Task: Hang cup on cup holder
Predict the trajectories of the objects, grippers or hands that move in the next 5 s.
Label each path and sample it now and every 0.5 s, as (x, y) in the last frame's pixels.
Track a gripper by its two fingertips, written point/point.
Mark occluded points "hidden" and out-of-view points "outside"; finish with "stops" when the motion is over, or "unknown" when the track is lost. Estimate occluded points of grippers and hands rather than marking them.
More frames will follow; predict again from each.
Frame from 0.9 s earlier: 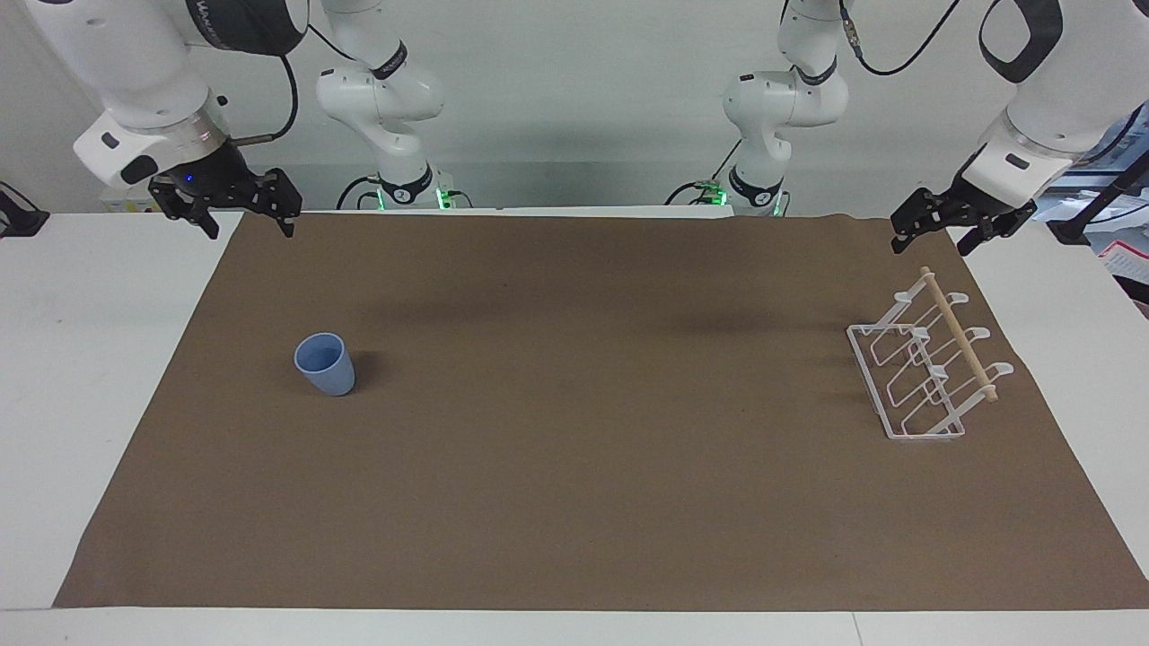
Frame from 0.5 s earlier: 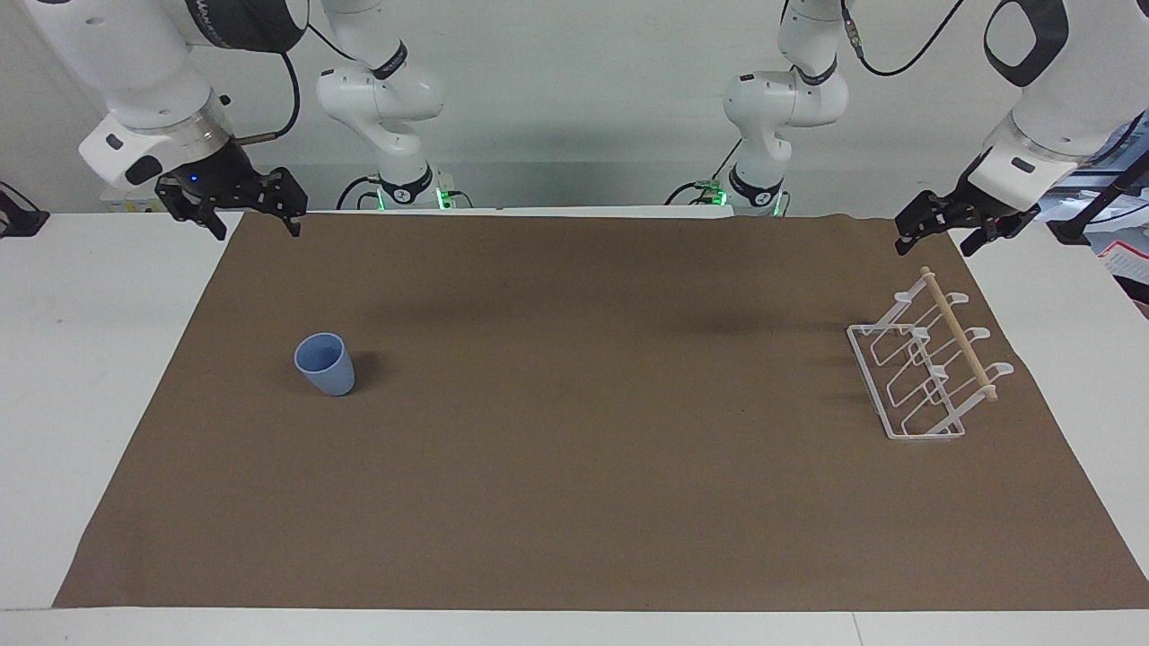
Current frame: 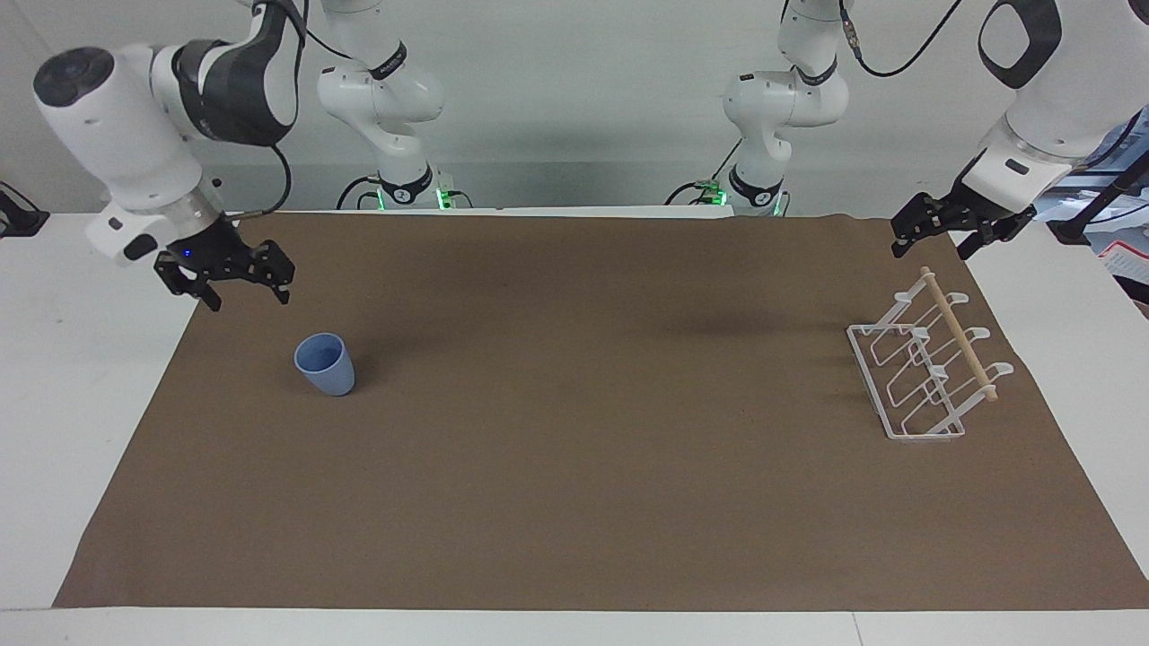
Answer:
blue cup: (325, 364) (325, 364) (325, 364) (330, 364) (364, 329) (490, 290) (579, 249) (636, 236) (656, 235) stops
robot's left gripper: (900, 251)/(961, 252) (898, 253)/(960, 254) (908, 257)/(969, 257) (911, 258)/(971, 257) (910, 272)/(952, 248) (859, 284)/(860, 239) (807, 276)/(794, 225) (745, 272)/(729, 220) (694, 267)/(677, 214) (678, 261)/(664, 213) (672, 262)/(660, 221)
robot's right gripper: (221, 307)/(284, 300) (258, 362)/(311, 355) (279, 370)/(325, 362) (309, 369)/(316, 368) (327, 341)/(330, 340) (473, 305)/(475, 304) (562, 261)/(564, 260) (619, 246)/(620, 245) (639, 244)/(641, 243) stops

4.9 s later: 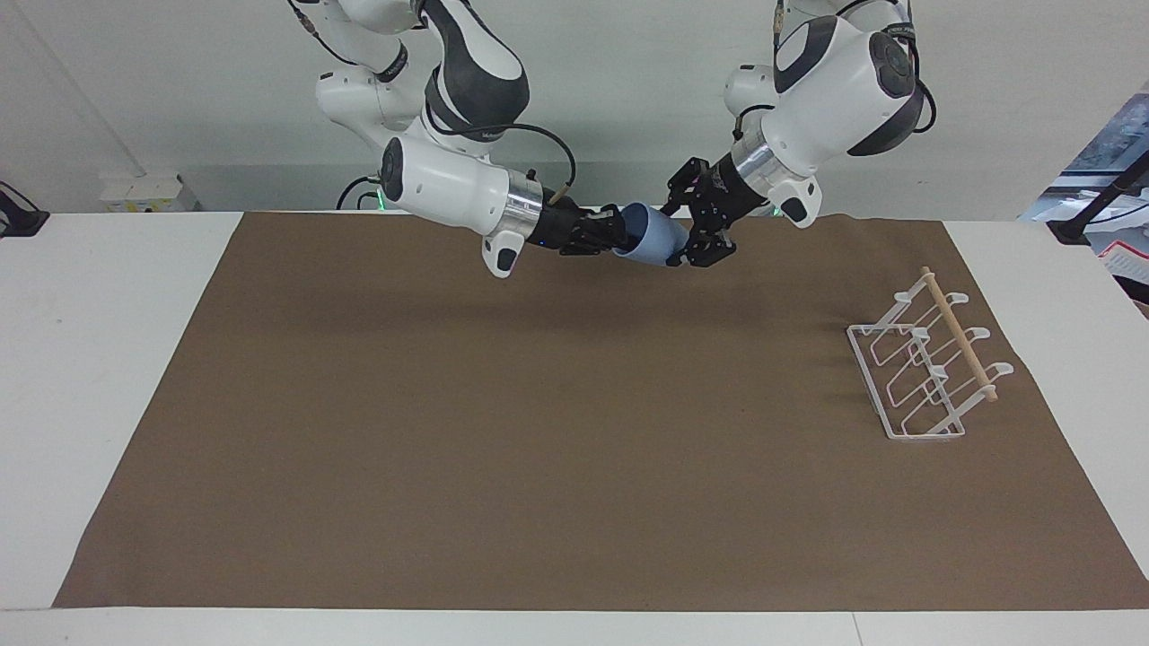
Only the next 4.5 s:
blue cup: (650, 235) (707, 260) (835, 281) (912, 302) (975, 320) (969, 337) (935, 378) (922, 386) stops
robot's left gripper: (672, 262)/(660, 221) (728, 281)/(713, 243) (858, 293)/(839, 258) (955, 316)/(935, 278) (986, 340)/(965, 302) (983, 357)/(961, 318) (979, 378)/(955, 329) (967, 388)/(946, 334) (956, 323)/(975, 269) (918, 264)/(971, 239)
robot's right gripper: (634, 247)/(636, 246) (537, 298)/(557, 288) (335, 274)/(396, 269) (248, 230)/(316, 229) (245, 228)/(312, 226) (223, 224)/(290, 226) stops

